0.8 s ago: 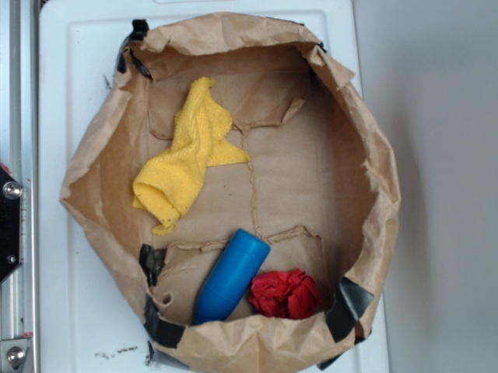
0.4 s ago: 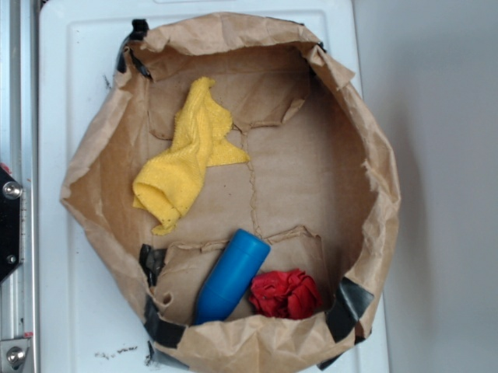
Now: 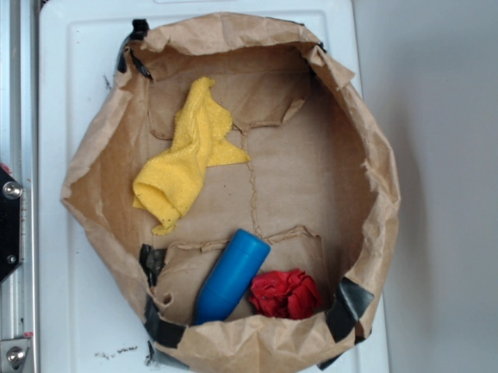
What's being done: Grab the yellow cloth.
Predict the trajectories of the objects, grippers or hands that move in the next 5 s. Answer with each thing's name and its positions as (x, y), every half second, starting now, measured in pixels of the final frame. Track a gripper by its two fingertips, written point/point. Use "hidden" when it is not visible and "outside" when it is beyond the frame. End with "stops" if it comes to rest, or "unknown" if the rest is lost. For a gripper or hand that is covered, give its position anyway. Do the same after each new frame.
yellow cloth: (188, 155) (188, 155) (188, 155) (188, 155) (189, 155) (194, 152) (216, 152) (234, 153) stops
black robot gripper: outside outside (124, 123)/(184, 128) (132, 129)/(193, 134) (138, 132)/(197, 136) (179, 115)/(242, 121) (244, 90)/(310, 100) (262, 79)/(327, 92) (255, 75)/(319, 89) (232, 85)/(298, 96) (218, 97)/(277, 105)

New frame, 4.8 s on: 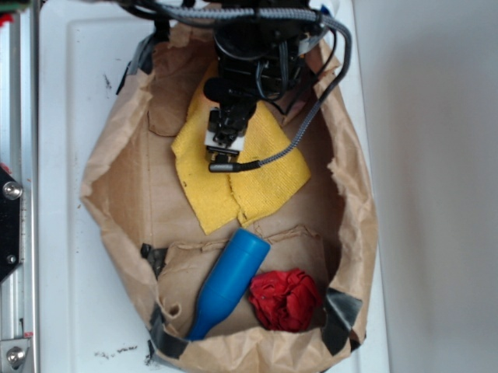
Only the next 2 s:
yellow cloth: (235, 152) (236, 153) (237, 155) (240, 150) (241, 137)
black robot gripper: (218, 92)/(285, 101) (219, 104)/(266, 111) (219, 116)/(247, 121) (222, 120)/(241, 124) (221, 111)/(240, 115)

